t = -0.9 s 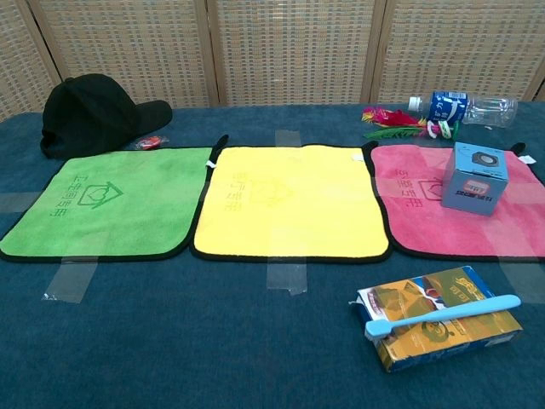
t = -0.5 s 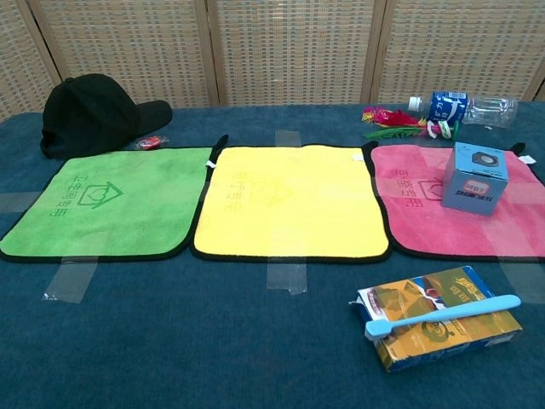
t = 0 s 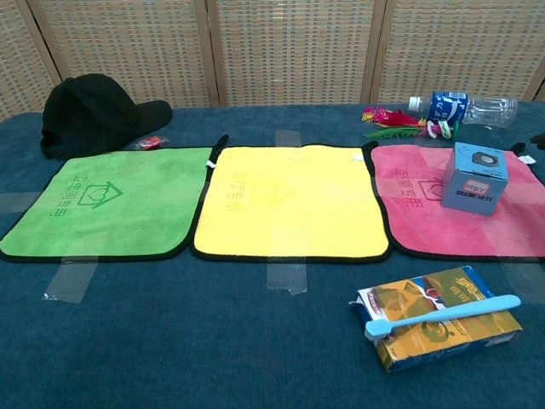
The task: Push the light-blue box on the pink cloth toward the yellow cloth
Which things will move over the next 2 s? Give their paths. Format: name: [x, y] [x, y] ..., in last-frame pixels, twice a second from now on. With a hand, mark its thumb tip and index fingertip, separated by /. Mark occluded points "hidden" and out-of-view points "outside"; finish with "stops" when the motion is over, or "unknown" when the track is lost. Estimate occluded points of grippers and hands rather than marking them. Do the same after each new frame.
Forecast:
light-blue box: [474, 178] [472, 178] [419, 180] [352, 191] [299, 199]
black five-fingered robot hand: [543, 186]/[531, 140] [513, 193]/[490, 148] [449, 195]/[431, 144] [382, 201]/[359, 149] [326, 212]/[307, 158]

